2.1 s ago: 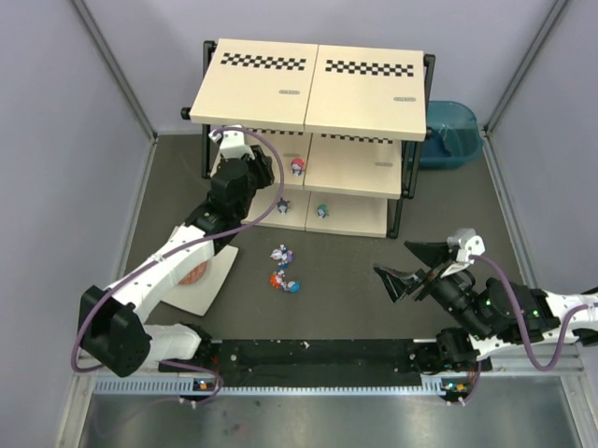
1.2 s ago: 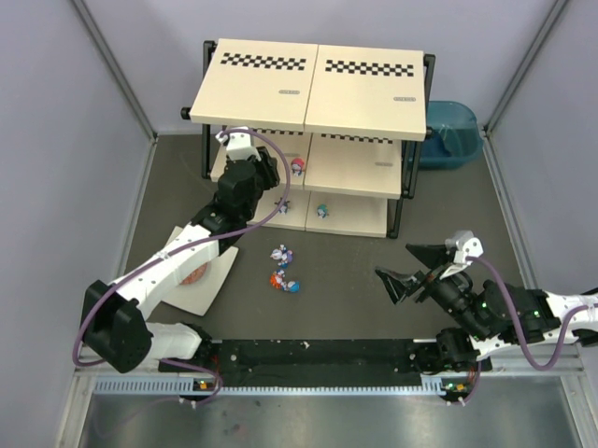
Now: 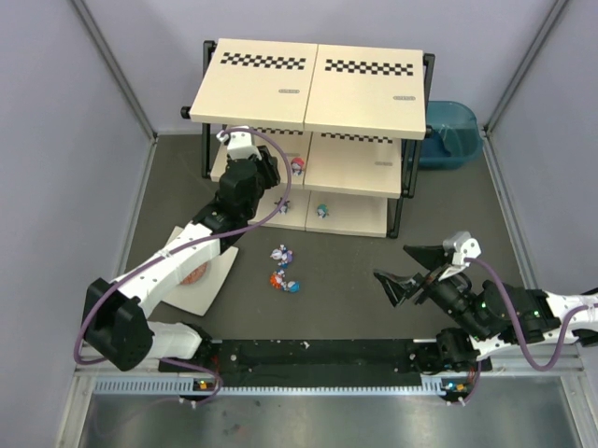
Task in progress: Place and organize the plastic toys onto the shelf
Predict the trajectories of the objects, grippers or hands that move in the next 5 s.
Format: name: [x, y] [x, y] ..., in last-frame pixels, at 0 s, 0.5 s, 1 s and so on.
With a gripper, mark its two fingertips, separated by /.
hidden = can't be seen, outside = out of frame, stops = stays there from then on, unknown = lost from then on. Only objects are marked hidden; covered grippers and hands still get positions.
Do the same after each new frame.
robot's left gripper: [260, 161]/[274, 159] [257, 164]/[275, 162] [255, 165]/[276, 162] [246, 160]/[274, 155] [248, 175]/[248, 175] [255, 178]/[255, 178] [255, 178]/[255, 178] [258, 178]/[258, 178] stops

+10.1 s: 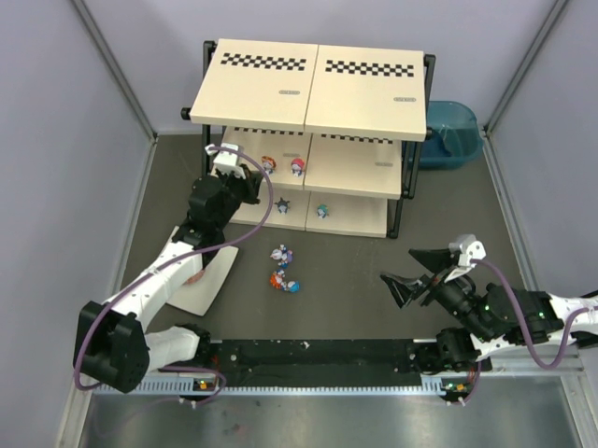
robot's left gripper: [262, 173]/[262, 173] [265, 174]/[265, 174] [267, 174]/[267, 174] [270, 174]/[270, 174] [271, 174]/[271, 174] [272, 173]/[272, 173] [273, 173]/[273, 173] [274, 172]/[274, 172] [274, 173]/[274, 173] [266, 178]/[266, 178] [250, 216]/[252, 217]
robot's right gripper: [382, 271]/[409, 250] [382, 271]/[409, 250] [382, 271]/[409, 250] [382, 271]/[409, 250] [382, 271]/[409, 250] [382, 272]/[409, 251] [382, 272]/[409, 251] [382, 272]/[410, 250] [382, 272]/[410, 250] [383, 270]/[411, 250] [358, 286]/[388, 264]

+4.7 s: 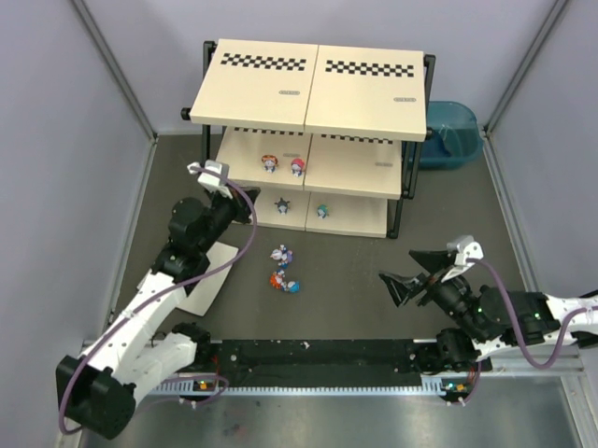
robot's left gripper: [258, 188]/[258, 188] [248, 229]/[255, 229] [244, 251]/[261, 249] [238, 261]/[257, 257] [236, 264]/[255, 260] [235, 264]/[255, 260] [235, 264]/[255, 260] [235, 264]/[256, 261] [236, 264]/[256, 261] [236, 264]/[256, 261] [249, 262]/[266, 267]
robot's right gripper: [380, 270]/[409, 251] [344, 290]/[374, 268] [307, 298]/[333, 278] [294, 290]/[310, 288] [296, 281]/[305, 282] [296, 281]/[304, 282] [296, 282]/[302, 283] [294, 281]/[297, 282] [294, 281]/[294, 281] [302, 283]/[302, 283] [305, 278]/[305, 278]

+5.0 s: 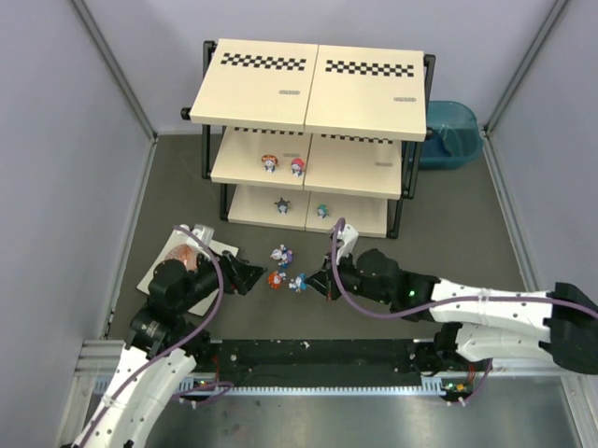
blue figurine: [298, 283] [326, 289] [326, 292] [326, 296] [326, 299] [326, 299] [326, 300] [327, 300] [326, 301] stops
robot's left gripper: [249, 262]/[266, 267] [278, 266]/[282, 277] [276, 262]/[280, 279] [287, 279]/[292, 297] [314, 289]/[320, 309] [319, 282]/[328, 302] [321, 284]/[329, 305] [324, 289]/[331, 310] [326, 289]/[333, 310] stops
robot's right gripper: [305, 278]/[305, 278] [334, 285]/[334, 285] [335, 290]/[335, 290] [333, 290]/[333, 290] [333, 293]/[333, 293] [332, 296]/[332, 296] stops

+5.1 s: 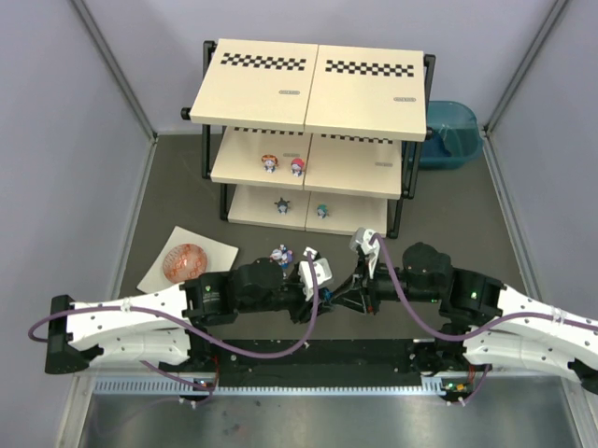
blue figurine: [322, 298] [318, 295] [328, 266] [336, 206] [336, 177] [336, 171] stops
robot's left gripper: [328, 293]/[333, 307] [319, 289]/[326, 301] [326, 262]/[336, 270] [338, 193]/[350, 197] [330, 171]/[342, 174] [333, 170]/[345, 171] stops
robot's right gripper: [330, 299]/[331, 296] [347, 281]/[358, 262] [372, 262]/[388, 250] [404, 253]/[421, 245] [422, 251]/[440, 245] stops

